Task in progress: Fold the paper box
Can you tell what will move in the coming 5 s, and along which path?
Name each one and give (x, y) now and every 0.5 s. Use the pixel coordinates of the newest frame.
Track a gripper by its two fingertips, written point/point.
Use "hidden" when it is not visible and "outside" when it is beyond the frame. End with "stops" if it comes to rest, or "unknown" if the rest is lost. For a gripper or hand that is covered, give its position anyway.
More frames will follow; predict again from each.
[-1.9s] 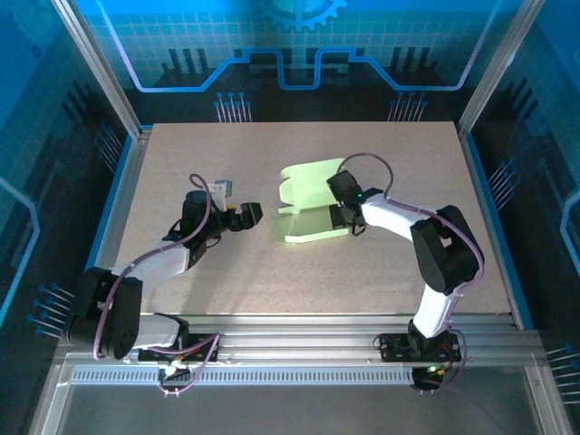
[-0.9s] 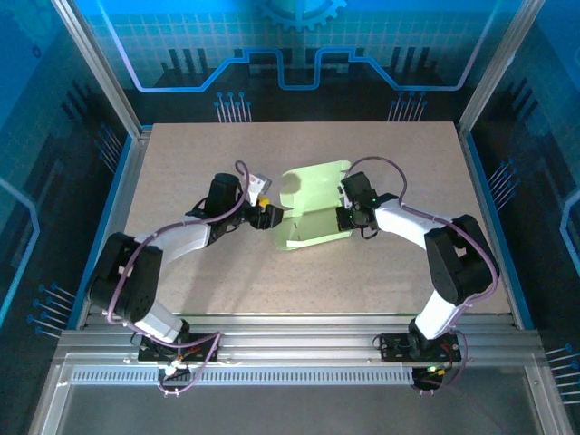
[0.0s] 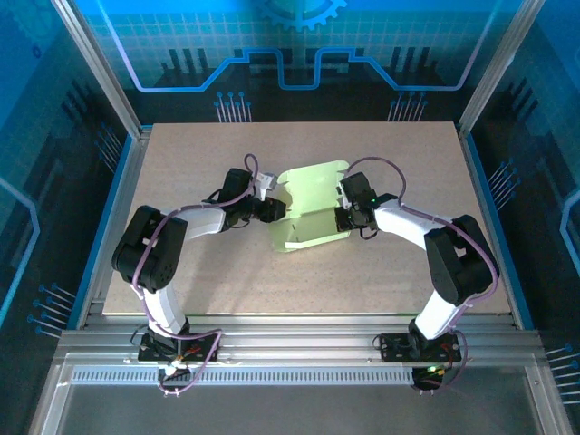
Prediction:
robot's left gripper: (281, 208)/(287, 209) (281, 214)/(286, 214) (287, 215)/(296, 212) (287, 219)/(297, 213) (295, 213)/(304, 206) (296, 206)/(305, 199) (295, 205)/(305, 198) (278, 205)/(292, 201) (276, 225)/(287, 221) (286, 220)/(297, 215) (286, 215)/(299, 208)
robot's right gripper: (344, 219)/(344, 219) (344, 219)/(344, 219) (342, 221)/(342, 221) (343, 220)/(343, 220) (339, 221)/(339, 221) (334, 225)/(334, 224) stops

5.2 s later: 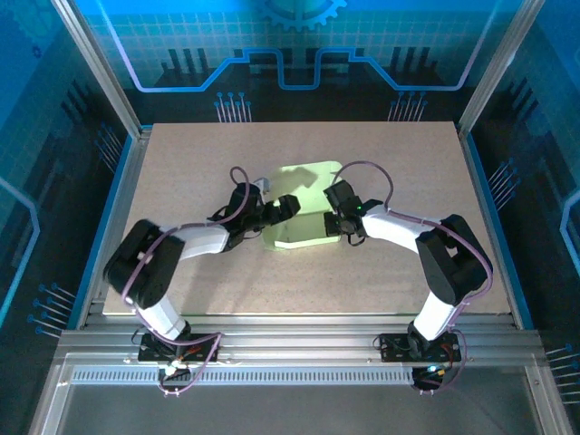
light green paper box: (304, 205) (311, 201) (311, 201) (311, 203) (315, 198) (319, 193) (322, 187) (323, 182) (324, 179) (319, 186) (314, 192)
robot's left gripper: (275, 213)/(297, 204) (261, 234)/(279, 219) (280, 244)/(295, 232) (292, 237)/(305, 228) (302, 243)/(316, 239) (284, 215)/(309, 211) (218, 220)/(236, 204) (262, 215)/(273, 200) (276, 209)/(282, 199) (284, 215)/(290, 208) (283, 224)/(291, 217)
robot's right gripper: (336, 223)/(336, 223) (341, 220)/(342, 220) (341, 220)/(341, 220) (341, 222)/(341, 222) (340, 222)/(340, 222) (342, 220)/(342, 219) (346, 210)/(346, 210) (341, 203)/(342, 203) (341, 208)/(341, 209) stops

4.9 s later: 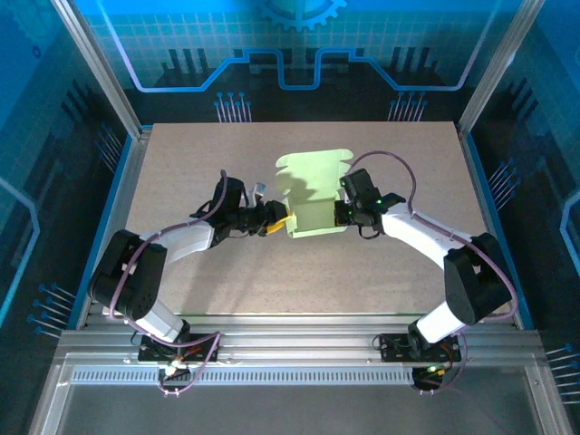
light green paper box: (314, 192) (314, 193) (312, 195) (311, 196) (307, 198) (306, 198) (304, 198) (304, 200) (302, 209) stops
robot's left gripper: (283, 223)/(290, 215) (288, 225)/(295, 219) (290, 226)/(298, 219) (291, 229)/(298, 224) (291, 236)/(297, 233) (292, 236)/(296, 233) (290, 237)/(293, 235) (283, 235)/(299, 229) (273, 223)/(299, 214) (264, 231)/(275, 225) (275, 236)/(281, 233)
robot's right gripper: (343, 212)/(343, 212) (342, 212)/(343, 212) (341, 215)/(342, 215) (341, 215)/(341, 215) (338, 215)/(339, 215) (336, 214)/(337, 214) (333, 216)/(333, 216) (331, 221)/(331, 221) (328, 227)/(328, 227) stops

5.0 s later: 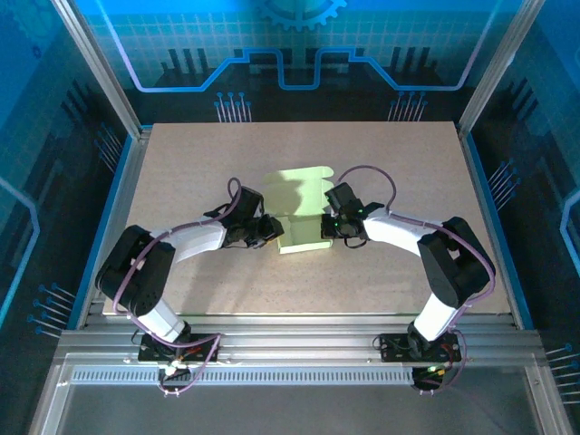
light green paper box: (301, 208) (301, 208) (303, 208) (304, 207) (303, 204) (297, 198) (293, 196) (293, 196) (291, 197) (295, 194) (299, 194)
robot's left gripper: (275, 236)/(281, 233) (278, 239)/(285, 235) (280, 239)/(285, 236) (283, 236)/(287, 234) (284, 235)/(284, 235) (286, 231)/(286, 231) (286, 228)/(290, 227) (288, 230)/(289, 230) (285, 230)/(286, 230) (281, 226)/(282, 226) (282, 225)/(282, 225)
robot's right gripper: (328, 228)/(329, 228) (328, 228)/(329, 228) (330, 227)/(330, 227) (332, 226)/(332, 226) (330, 224)/(331, 224) (321, 216)/(321, 216) (319, 211)/(319, 211) (316, 214)/(317, 213) (316, 214)/(316, 214) (281, 217)/(282, 217) (301, 214)/(301, 213)

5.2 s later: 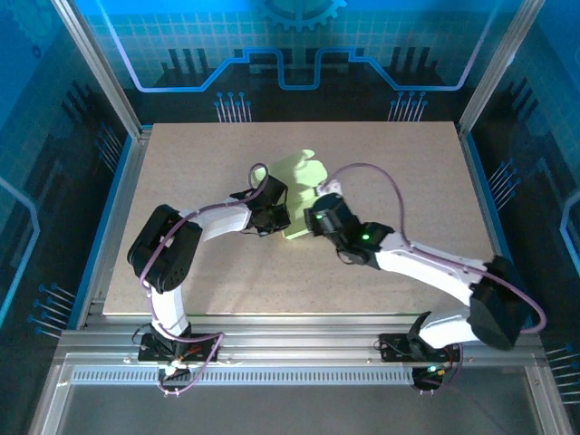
light green paper box: (299, 194) (300, 195) (299, 197) (295, 198) (302, 203) (303, 206) (300, 204) (302, 205) stops
robot's right gripper: (311, 210)/(326, 206) (356, 204)/(369, 211) (339, 202)/(344, 205) (325, 207)/(331, 208) (326, 223)/(333, 223) (326, 230)/(335, 229) (324, 223)/(340, 223) (326, 226)/(332, 226) (329, 228)/(332, 227) stops

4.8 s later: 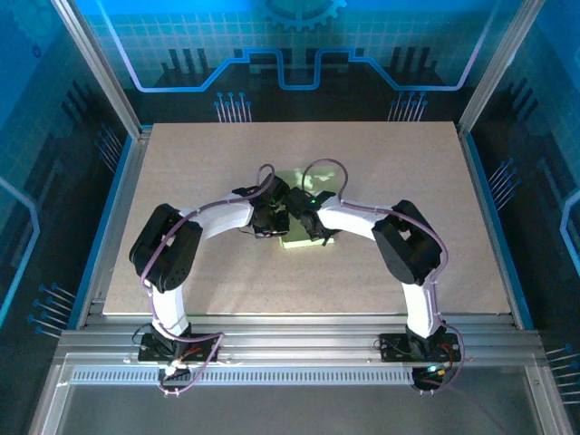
robot's left gripper: (281, 232)/(281, 232) (283, 233)/(284, 233) (283, 233)/(284, 233) (283, 233)/(283, 233) (282, 233)/(283, 233) (282, 231)/(283, 231) (274, 232)/(287, 231) (268, 229)/(295, 227) (274, 230)/(288, 228) stops
robot's right gripper: (332, 228)/(332, 227) (334, 229)/(337, 228) (325, 223)/(340, 219) (332, 224)/(339, 222) (335, 227)/(336, 227) (335, 227)/(336, 227) (336, 227)/(337, 227) (334, 232)/(351, 230) (333, 226)/(345, 226) (333, 230)/(344, 229) (333, 223)/(351, 223)

